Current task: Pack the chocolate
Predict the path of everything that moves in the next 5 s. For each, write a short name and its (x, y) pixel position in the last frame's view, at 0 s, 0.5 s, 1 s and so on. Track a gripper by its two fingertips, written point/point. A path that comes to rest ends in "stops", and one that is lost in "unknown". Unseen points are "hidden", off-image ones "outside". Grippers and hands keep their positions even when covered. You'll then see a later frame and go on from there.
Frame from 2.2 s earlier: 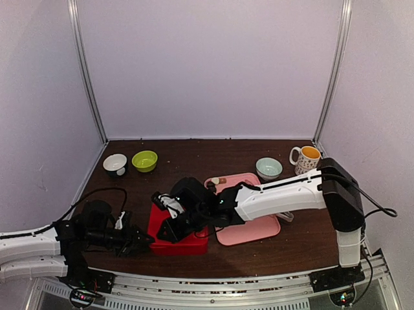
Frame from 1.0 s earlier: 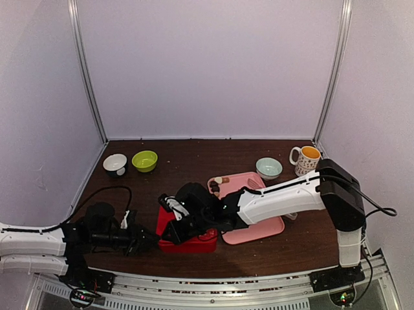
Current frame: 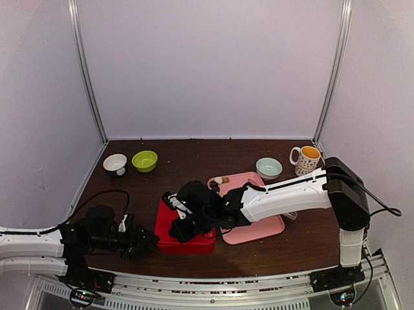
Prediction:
red square tin: (185, 225) (186, 225) (187, 225) (188, 225) (188, 225) (189, 224) (190, 223) (194, 224) (195, 225) (196, 228) (197, 229)
robot's left gripper: (151, 250)/(159, 240) (158, 247)/(162, 240) (159, 245)/(162, 240) (160, 244)/(162, 240) (159, 243)/(160, 240) (160, 242)/(162, 239) (160, 244)/(164, 237) (165, 243)/(169, 236) (163, 247)/(172, 235) (168, 252)/(178, 236) (169, 259)/(177, 240)
robot's right gripper: (170, 235)/(170, 235) (168, 235)/(168, 235) (165, 237)/(165, 237) (166, 240)/(166, 240) (185, 222)/(185, 222) (188, 196)/(203, 190) (184, 199)/(194, 195) (184, 199)/(192, 195) (183, 202)/(191, 197) (183, 204)/(190, 199) (181, 206)/(189, 201)

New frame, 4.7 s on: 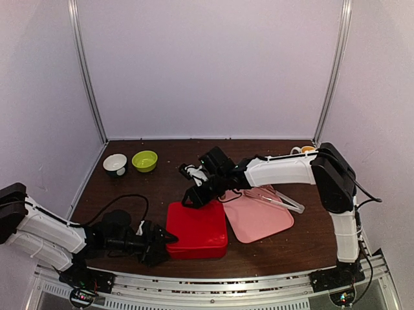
robot's left gripper: (169, 257)/(178, 239) (168, 257)/(175, 235) (175, 261)/(181, 241) (177, 257)/(180, 243) (181, 255)/(183, 246) (182, 256)/(184, 248) (185, 256)/(186, 249) (185, 256)/(186, 249) (186, 252)/(187, 246) (187, 248)/(187, 244) (187, 247)/(187, 244)
robot's right gripper: (183, 205)/(190, 200) (181, 206)/(190, 200) (181, 206)/(189, 200) (178, 208)/(184, 202) (179, 210)/(183, 203) (174, 212)/(178, 205) (172, 213)/(175, 206) (170, 214)/(173, 206) (161, 239)/(162, 230) (178, 211)/(186, 202) (178, 210)/(185, 200)

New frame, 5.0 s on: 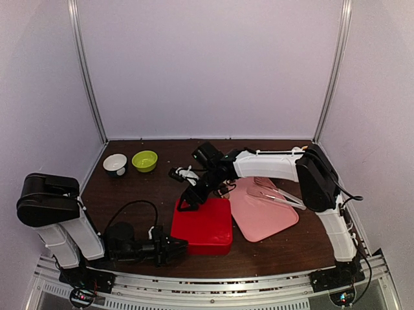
robot's right gripper: (179, 211)/(185, 201) (180, 212)/(185, 201) (181, 212)/(184, 201) (180, 212)/(184, 201) (180, 212)/(183, 201) (179, 212)/(183, 201) (178, 213)/(182, 200) (174, 217)/(177, 204) (168, 232)/(169, 219) (191, 224)/(194, 214) (199, 237)/(199, 235)

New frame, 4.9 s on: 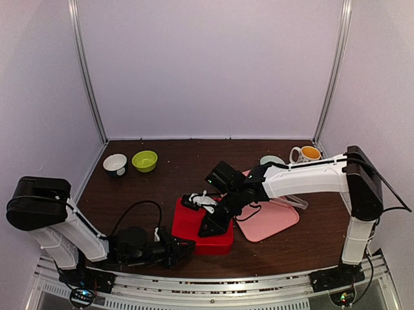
red square tin: (202, 226) (202, 226) (202, 226) (202, 226) (202, 226) (202, 226) (202, 226) (202, 226) (200, 227) (196, 228) (193, 229)
robot's left gripper: (194, 249)/(194, 247) (193, 248)/(193, 246) (173, 246)/(177, 239) (152, 239)/(168, 229) (151, 242)/(169, 235) (155, 223)/(174, 221) (167, 214)/(187, 222) (162, 227)/(179, 230) (168, 235)/(177, 235) (167, 237)/(174, 236) (161, 233)/(174, 232)
robot's right gripper: (200, 236)/(200, 234) (196, 240)/(196, 240) (193, 237)/(193, 237) (192, 237)/(192, 237) (192, 237)/(192, 237) (203, 233)/(203, 233) (231, 235)/(244, 222) (223, 226)/(240, 220) (213, 234)/(227, 229) (212, 241)/(224, 236) (208, 246)/(223, 237)

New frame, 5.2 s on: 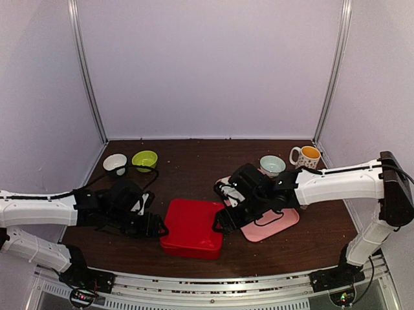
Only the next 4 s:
red square tin: (192, 229) (192, 229) (200, 227) (203, 223) stops
robot's left gripper: (153, 233)/(168, 232) (160, 253)/(165, 252) (166, 248)/(171, 245) (184, 195)/(189, 192) (164, 182)/(175, 181) (116, 162)/(140, 166) (84, 167)/(108, 166) (81, 169)/(103, 170) (82, 166)/(104, 167)
robot's right gripper: (213, 230)/(229, 222) (197, 199)/(211, 193) (202, 216)/(214, 211) (215, 240)/(228, 235) (230, 205)/(245, 200) (288, 172)/(314, 165) (312, 175)/(336, 174) (312, 162)/(335, 164) (312, 163)/(335, 165)

